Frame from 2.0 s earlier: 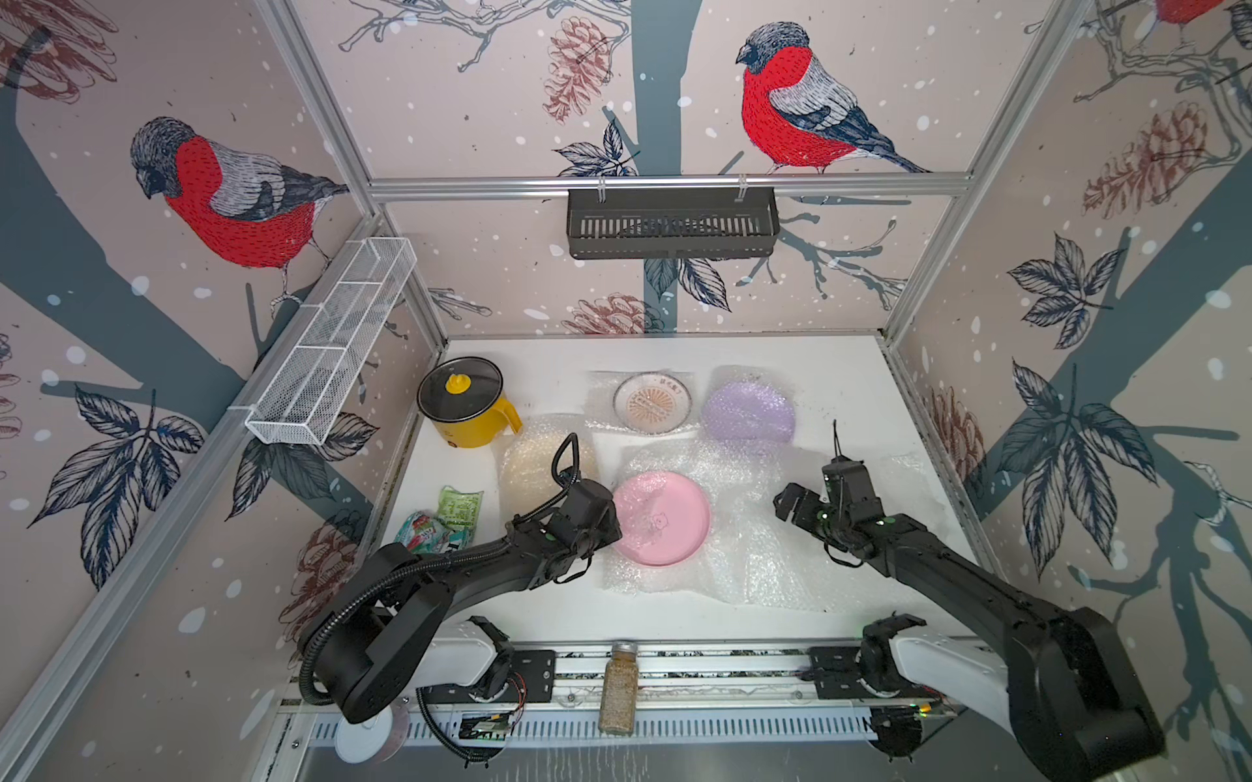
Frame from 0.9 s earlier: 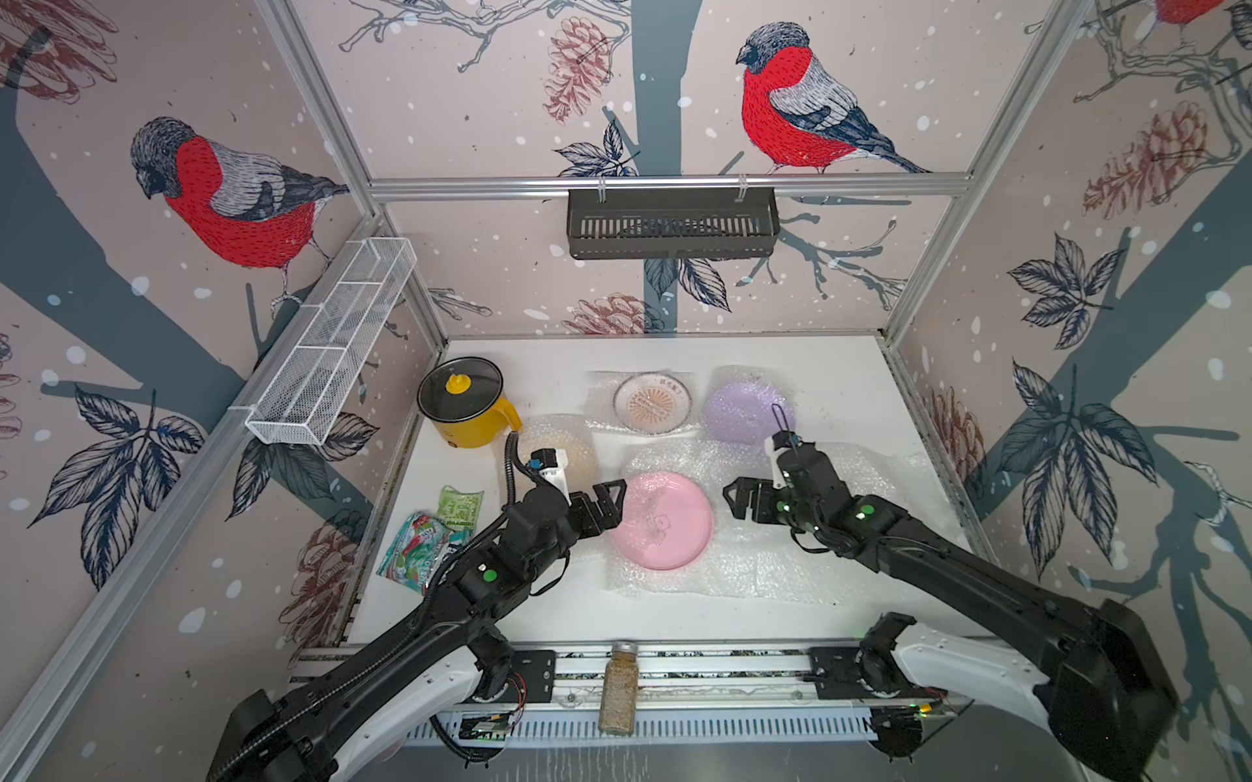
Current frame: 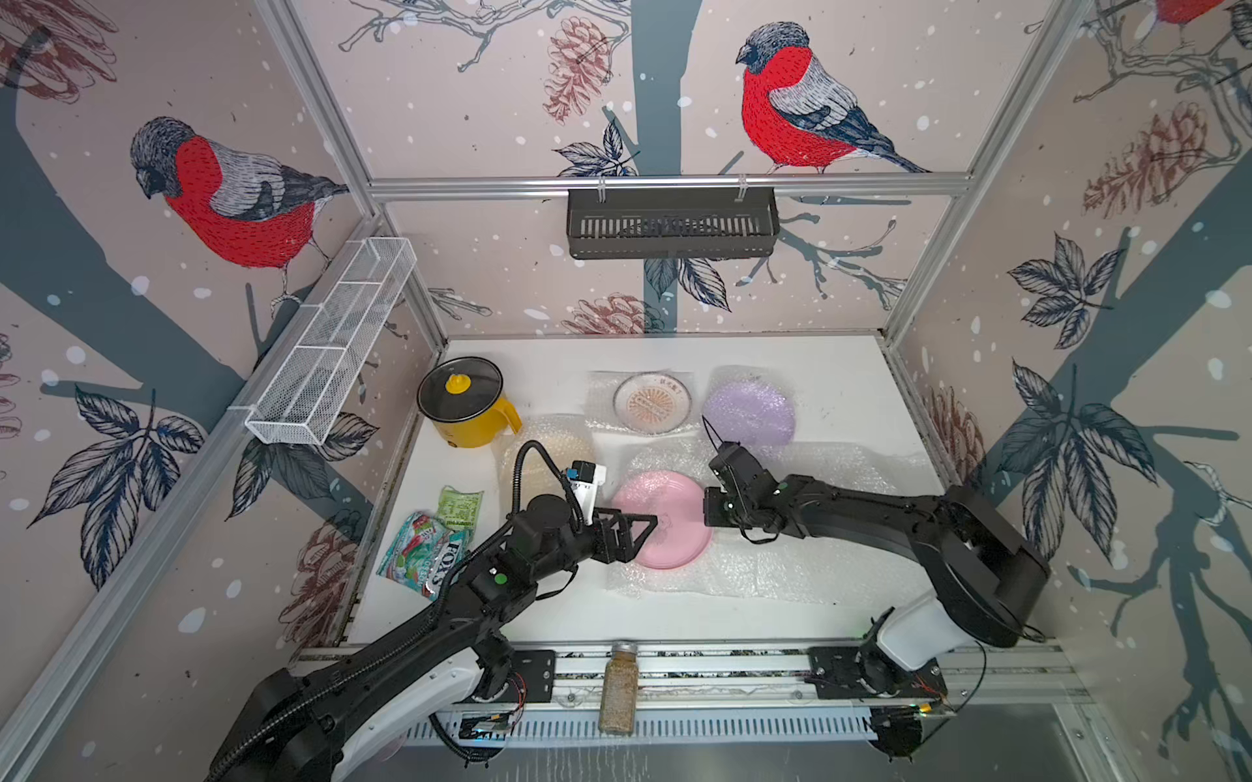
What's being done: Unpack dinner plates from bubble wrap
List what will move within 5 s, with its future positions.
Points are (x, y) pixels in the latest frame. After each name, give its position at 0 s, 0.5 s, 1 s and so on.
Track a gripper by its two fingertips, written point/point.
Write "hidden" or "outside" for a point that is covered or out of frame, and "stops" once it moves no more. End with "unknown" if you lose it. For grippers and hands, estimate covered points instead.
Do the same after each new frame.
pink plate: (661, 520) (689, 485) (771, 436) (814, 405) (831, 386) (844, 371) stops
robot's left gripper: (622, 513)/(655, 519) (611, 504)/(646, 509) (610, 503)/(645, 508) (639, 512)/(673, 523) (650, 520)/(684, 533) (650, 520)/(684, 532) (649, 519)/(684, 531) (642, 513)/(679, 525) (640, 513)/(680, 523) (642, 500)/(683, 507) (637, 484)/(667, 487)
robot's right gripper: (706, 508)/(709, 508) (741, 481)/(743, 481) (808, 464)/(810, 465) (911, 421)/(913, 422) (897, 414)/(898, 416) (869, 399)/(871, 402) (863, 376)/(882, 399) (827, 355)/(859, 386) (804, 452)/(841, 478) (812, 503)/(846, 535) (815, 496)/(845, 528)

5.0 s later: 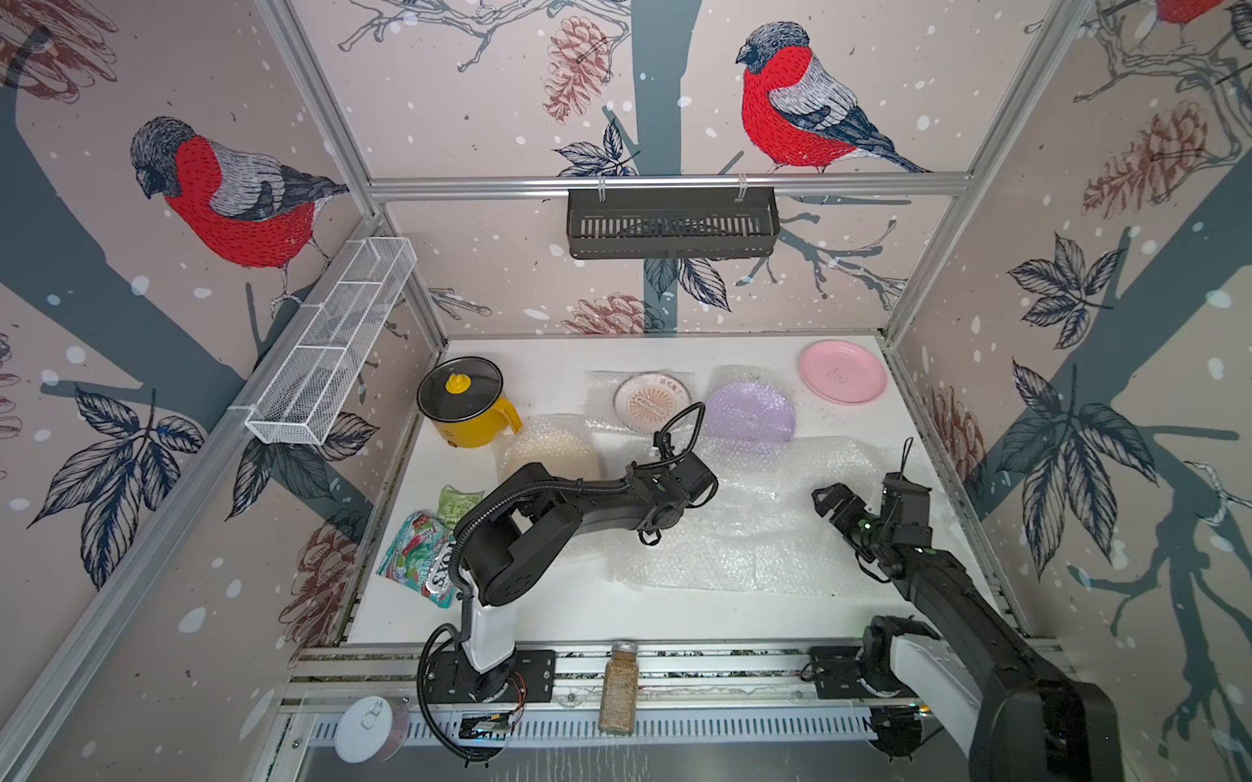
robot's left gripper: (637, 484)/(667, 487) (634, 481)/(635, 481) (625, 480)/(627, 479) (588, 500)/(609, 493) (621, 484)/(659, 483) (643, 501)/(679, 496) (633, 467)/(666, 457) (641, 442)/(673, 435) (676, 514)/(709, 526) (675, 532)/(710, 542) (662, 531)/(701, 534)
robot's right gripper: (815, 496)/(845, 528) (825, 494)/(853, 528) (867, 494)/(887, 537) (881, 488)/(897, 532) (837, 462)/(868, 493) (801, 492)/(835, 519) (802, 476)/(835, 505) (815, 430)/(847, 458) (792, 413)/(816, 430) (785, 424)/(792, 429) (801, 385)/(802, 386)

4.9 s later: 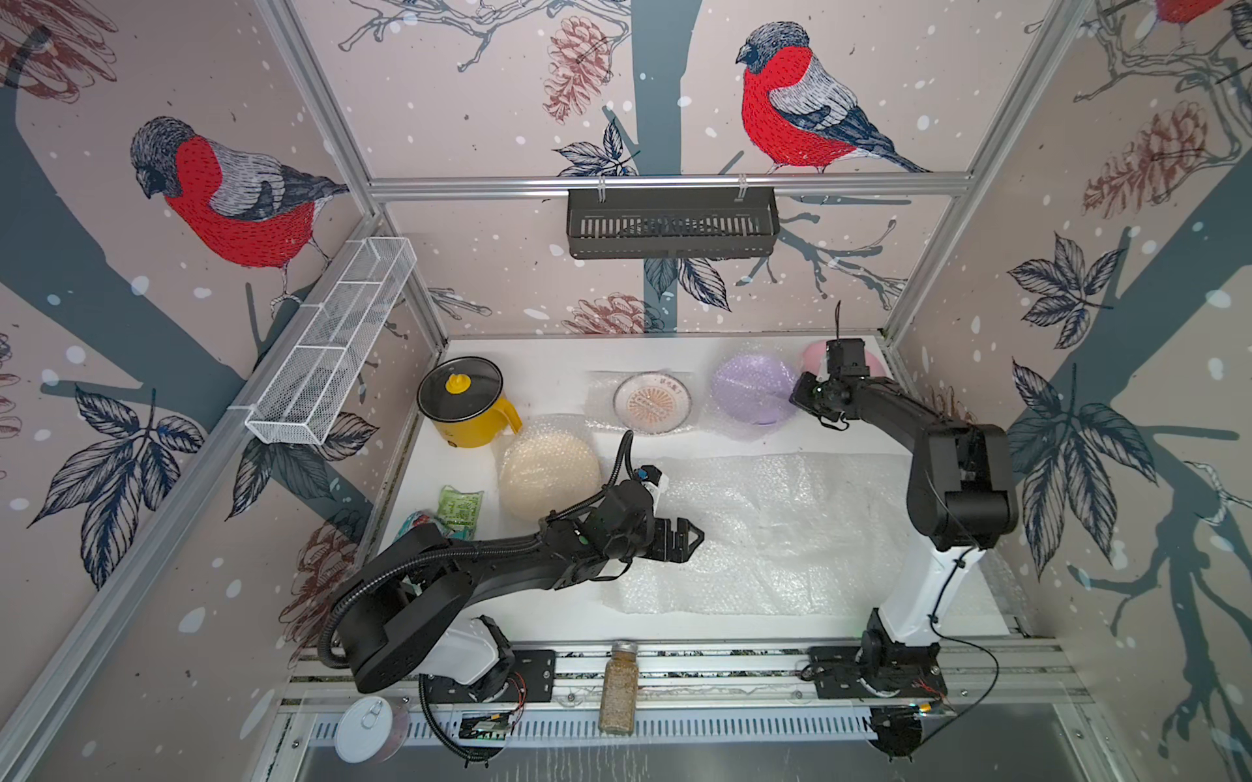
bubble-wrapped purple plate: (755, 391) (770, 391) (748, 468) (741, 488) (745, 483) (749, 475) (753, 467) (743, 490) (736, 503) stops
robot's left gripper: (664, 532)/(703, 537) (659, 510)/(695, 505) (655, 487)/(688, 485) (636, 505)/(672, 506) (659, 504)/(697, 505) (656, 505)/(694, 506) (643, 508)/(680, 503) (638, 486)/(672, 477) (637, 472)/(669, 469) (623, 505)/(655, 503) (596, 518)/(631, 511)
robot's right gripper: (795, 397)/(797, 398) (819, 393)/(821, 394) (792, 469)/(799, 472) (771, 479)/(791, 485) (778, 498)/(800, 506) (782, 500)/(784, 500) (797, 478)/(799, 479) (790, 501)/(791, 502) (772, 501)/(784, 505) (741, 474)/(772, 478) (673, 492)/(701, 493)

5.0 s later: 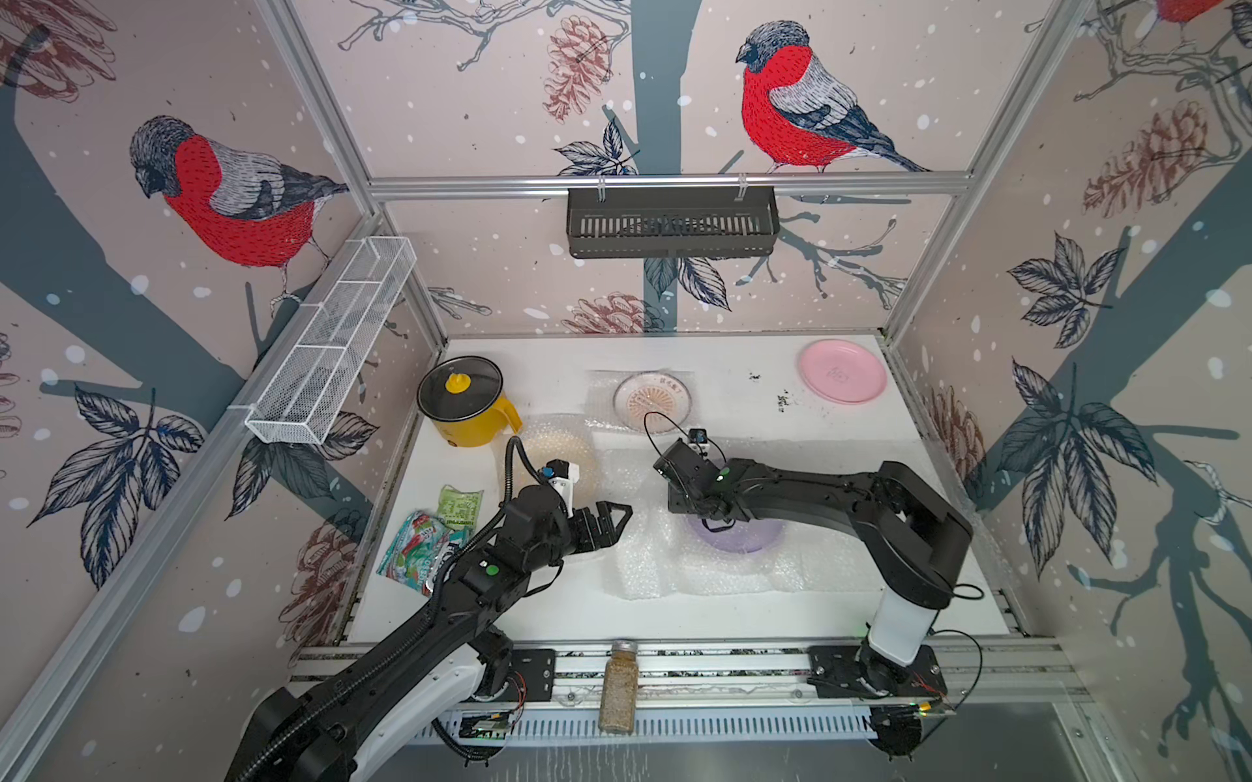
bubble-wrapped purple plate: (736, 504) (736, 504) (739, 502) (743, 502) (754, 502) (752, 502) (748, 502) (756, 500) (768, 491) (779, 470) (723, 467)
robot's left gripper: (595, 518)/(631, 511) (590, 520)/(626, 512) (596, 520)/(631, 512) (612, 508)/(645, 502) (620, 518)/(652, 511) (631, 511)/(663, 503) (633, 505)/(664, 497) (646, 508)/(677, 499) (642, 514)/(675, 504) (641, 510)/(673, 499) (622, 463)/(651, 456)
robot's right gripper: (674, 492)/(701, 493) (682, 496)/(694, 496) (690, 485)/(695, 486) (694, 478)/(700, 479) (700, 487)/(709, 488) (689, 495)/(707, 496) (694, 501)/(699, 500) (705, 491)/(707, 491) (723, 477)/(726, 478) (754, 461)/(757, 462) (683, 458)/(684, 458)

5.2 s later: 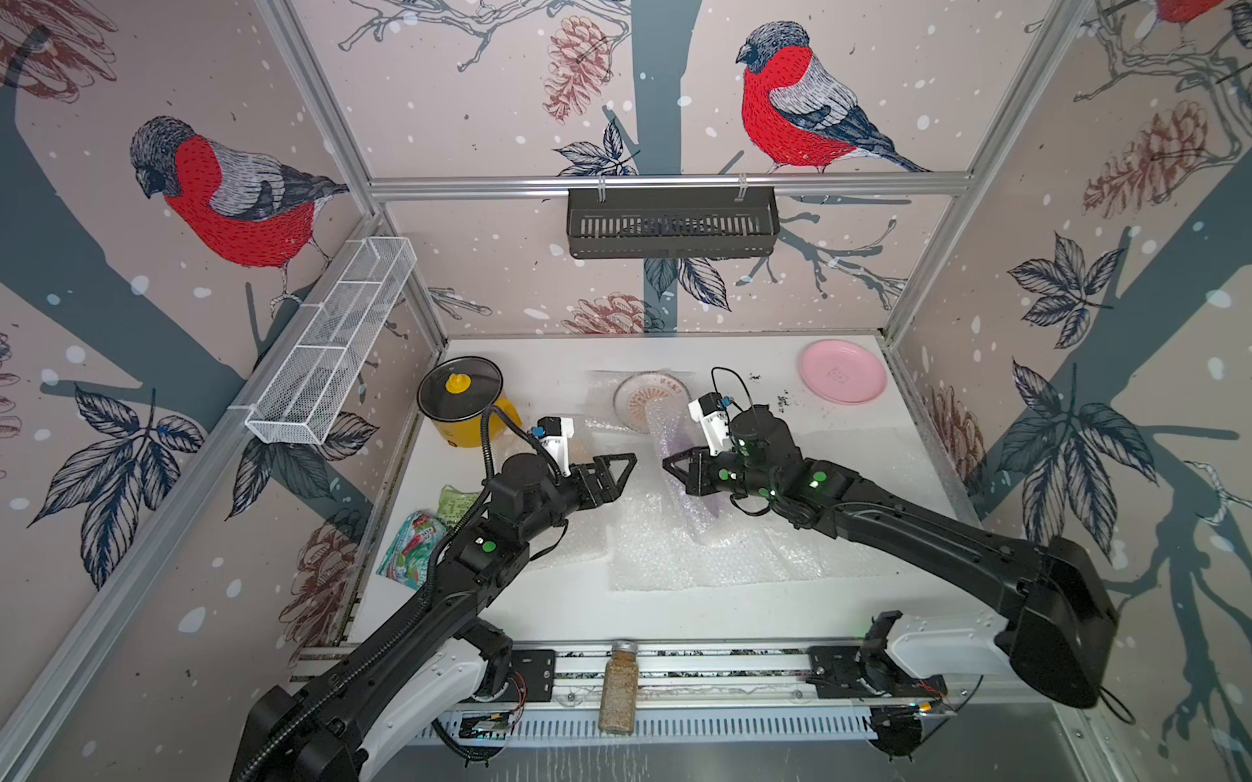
bubble-wrapped purple plate: (687, 469) (702, 477) (710, 479) (706, 475) (691, 471) (691, 471) (694, 471) (697, 475) (694, 474) (683, 463) (673, 452)
robot's left gripper: (603, 466)/(634, 458) (605, 481)/(637, 471) (620, 484)/(652, 477) (622, 482)/(655, 475) (613, 479)/(644, 472) (664, 504)/(707, 523) (678, 506)/(730, 517) (679, 505)/(714, 504) (683, 495)/(684, 495) (658, 474)/(661, 474) (634, 451)/(636, 451)
robot's right gripper: (665, 464)/(666, 463) (687, 469)/(688, 469) (698, 466)/(701, 468) (688, 457)/(688, 457) (679, 460)/(680, 461) (686, 455)/(686, 455) (689, 453)/(690, 454) (691, 453)/(692, 454) (692, 449)/(695, 451) (694, 423)/(712, 433) (735, 429)/(760, 442)

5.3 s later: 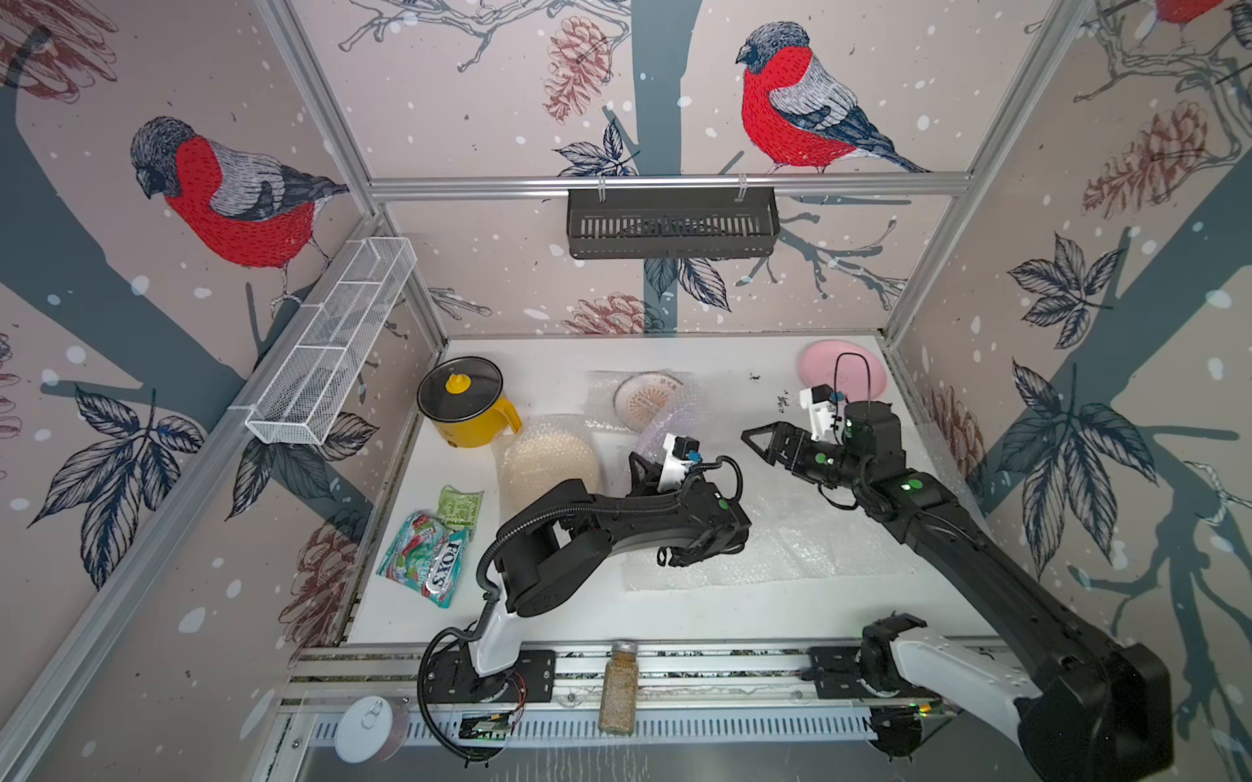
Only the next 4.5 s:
bubble-wrapped purple plate: (667, 446) (684, 460) (701, 474) (708, 479) (714, 482) (718, 485) stops
clear bubble wrap sheet: (780, 506) (787, 503) (793, 499) (798, 496) (802, 492) stops
robot's left gripper: (633, 455)/(635, 455) (671, 475)/(675, 476) (660, 491)/(672, 496) (688, 499)/(719, 516) (663, 502)/(709, 520) (661, 498)/(700, 504) (681, 512)/(717, 517) (681, 516)/(716, 521) (675, 511)/(711, 513) (672, 508)/(706, 507)
robot's right gripper: (744, 435)/(771, 449) (749, 439)/(777, 455) (746, 443)/(774, 459) (750, 450)/(782, 466) (740, 467)/(780, 478) (729, 483)/(762, 487) (735, 496)/(760, 498) (744, 514)/(755, 514) (763, 516)/(764, 516) (779, 519)/(794, 525)

